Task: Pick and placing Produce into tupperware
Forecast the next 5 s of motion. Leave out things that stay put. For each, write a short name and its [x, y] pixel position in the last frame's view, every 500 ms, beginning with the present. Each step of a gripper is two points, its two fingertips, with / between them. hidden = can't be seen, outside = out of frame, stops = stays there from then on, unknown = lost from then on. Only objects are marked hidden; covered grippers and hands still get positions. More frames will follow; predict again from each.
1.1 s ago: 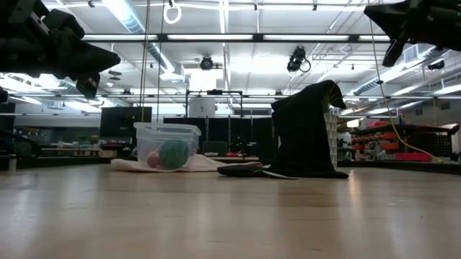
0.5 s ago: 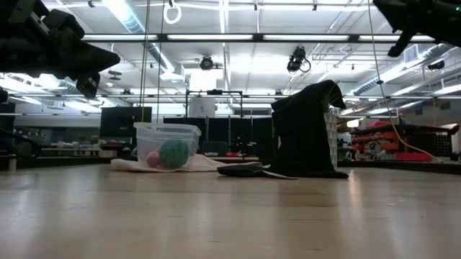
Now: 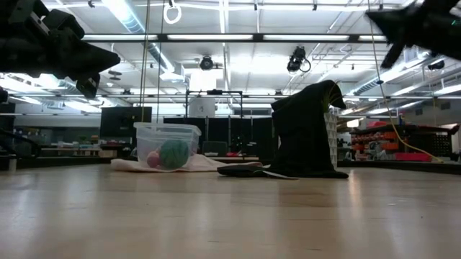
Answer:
robot's right gripper: [365, 11]/[365, 11] [352, 68]/[352, 68] [361, 58]/[361, 58] [368, 61]/[368, 61] [363, 67]/[363, 67] [364, 70]/[363, 71] stops

